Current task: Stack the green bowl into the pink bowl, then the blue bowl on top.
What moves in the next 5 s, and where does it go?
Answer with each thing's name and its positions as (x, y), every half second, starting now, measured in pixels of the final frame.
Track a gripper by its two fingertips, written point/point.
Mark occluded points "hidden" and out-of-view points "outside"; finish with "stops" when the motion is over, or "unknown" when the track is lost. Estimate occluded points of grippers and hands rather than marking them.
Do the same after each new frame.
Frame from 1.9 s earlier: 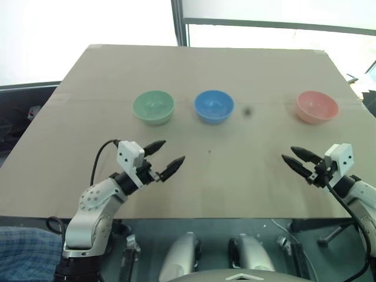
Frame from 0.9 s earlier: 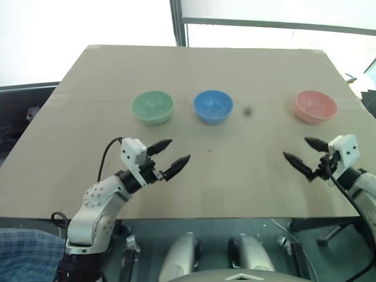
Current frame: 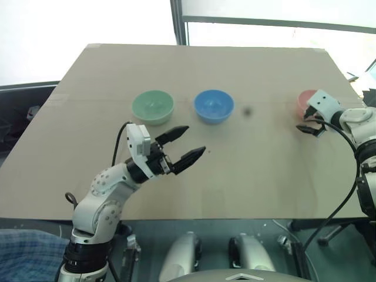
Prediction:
pink bowl: (317, 107) (320, 105) (273, 118) (247, 130) (229, 141) (222, 146) stops
green bowl: (153, 107) (153, 107) (153, 107) (153, 107) (153, 107) (153, 107) (153, 107) (153, 107) (148, 101) (186, 91) (209, 116)
left gripper: (189, 126)/(206, 147) (190, 126)/(207, 147) (178, 133)/(196, 153) (171, 130)/(189, 149) (165, 123)/(184, 142) (157, 116)/(177, 133) (148, 115)/(167, 128) (148, 114)/(164, 124) (158, 113)/(164, 117) (191, 110)/(192, 114) (213, 121)/(209, 134)
right gripper: (304, 117)/(296, 126) (301, 120)/(299, 125) (264, 135)/(262, 138) (250, 135)/(245, 147) (243, 130)/(235, 153) (257, 111)/(247, 138) (287, 104)/(275, 131) (301, 100)/(288, 127) (303, 99)/(288, 128) (301, 101)/(287, 129) (301, 103)/(287, 131)

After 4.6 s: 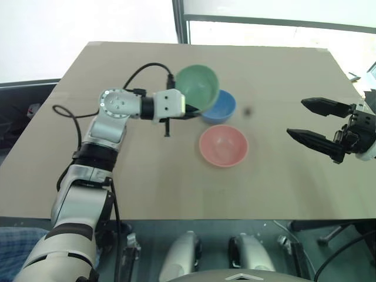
green bowl: (196, 89) (212, 123) (224, 143) stops
blue bowl: (214, 107) (214, 107) (214, 107) (215, 106) (217, 105) (219, 104) (221, 106) (222, 108) (224, 125) (224, 138) (224, 138)
left gripper: (199, 109)/(200, 113) (217, 124)/(212, 139) (222, 113)/(215, 135) (218, 109)/(211, 128) (213, 106)/(206, 121) (210, 108)/(207, 115) (209, 116)/(207, 122) (208, 125)/(207, 129) (218, 123)/(207, 140) (229, 110)/(212, 140) (179, 98)/(183, 124)
right gripper: (301, 101)/(287, 130) (302, 103)/(287, 131) (303, 104)/(287, 132) (309, 105)/(291, 132) (314, 106)/(295, 131) (319, 108)/(298, 132) (322, 108)/(301, 132) (325, 108)/(305, 132) (327, 108)/(307, 132) (328, 108)/(308, 132) (334, 121)/(317, 146)

